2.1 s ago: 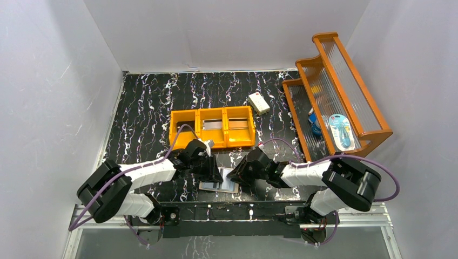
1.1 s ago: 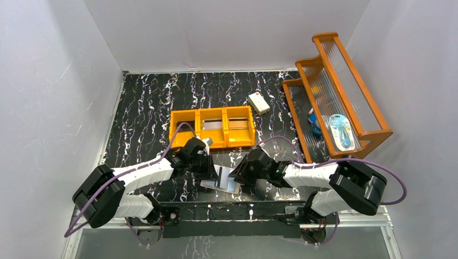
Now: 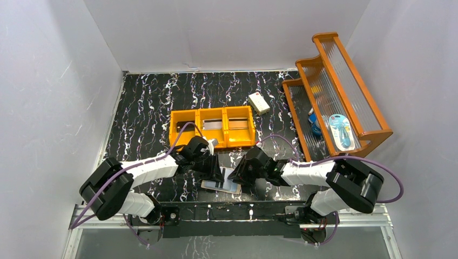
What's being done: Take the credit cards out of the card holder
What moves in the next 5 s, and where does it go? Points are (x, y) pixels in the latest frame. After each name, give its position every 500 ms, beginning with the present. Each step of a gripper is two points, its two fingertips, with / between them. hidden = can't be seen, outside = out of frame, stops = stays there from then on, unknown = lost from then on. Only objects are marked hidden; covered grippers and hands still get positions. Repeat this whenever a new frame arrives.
silver credit card with black stripe: (223, 177) (223, 175) (220, 173) (217, 170) (215, 168) (213, 164) (213, 161) (218, 161) (222, 160) stops
robot's left gripper: (222, 180)/(224, 180) (222, 180)/(222, 180) (218, 175)/(218, 175) (215, 172)/(215, 172) (211, 170)/(211, 170) (209, 166)/(209, 166) (210, 164)/(210, 164) (218, 162)/(218, 162) (218, 163)/(218, 163) (219, 163)/(219, 163) (216, 165)/(219, 164)
robot's right gripper: (229, 176)/(234, 180) (230, 176)/(235, 179) (234, 175)/(239, 178) (221, 168)/(226, 171) (224, 173)/(231, 177) (229, 170)/(239, 176) (231, 160)/(240, 163) (225, 158)/(229, 159) (225, 160)/(227, 161) stops

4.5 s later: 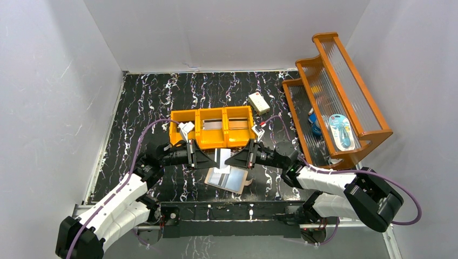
silver credit card with black stripe: (223, 160) (224, 160) (226, 159) (230, 151) (220, 140) (210, 128) hidden hidden hidden hidden hidden
robot's left gripper: (219, 163)/(219, 163) (216, 165)/(219, 164) (196, 157)/(211, 154) (158, 147)/(179, 141) (150, 150)/(172, 145) (147, 150)/(169, 143) (142, 151)/(164, 143) (140, 152)/(162, 143) (137, 154)/(159, 144) stops
robot's right gripper: (226, 161)/(226, 161) (226, 162)/(226, 162) (230, 161)/(230, 161) (232, 150)/(232, 150) (226, 142)/(226, 142) (214, 132)/(214, 132) (209, 126)/(209, 126) (209, 120)/(209, 120) (213, 119)/(213, 119) (214, 118)/(214, 117) (213, 124)/(215, 117)

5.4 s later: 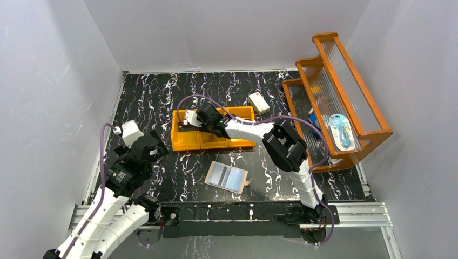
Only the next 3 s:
robot's right gripper: (213, 125)/(216, 117) (210, 121)/(216, 110) (217, 133)/(235, 130) (216, 167)/(234, 168) (213, 169)/(231, 171) (214, 172)/(227, 174) (215, 177)/(224, 176)

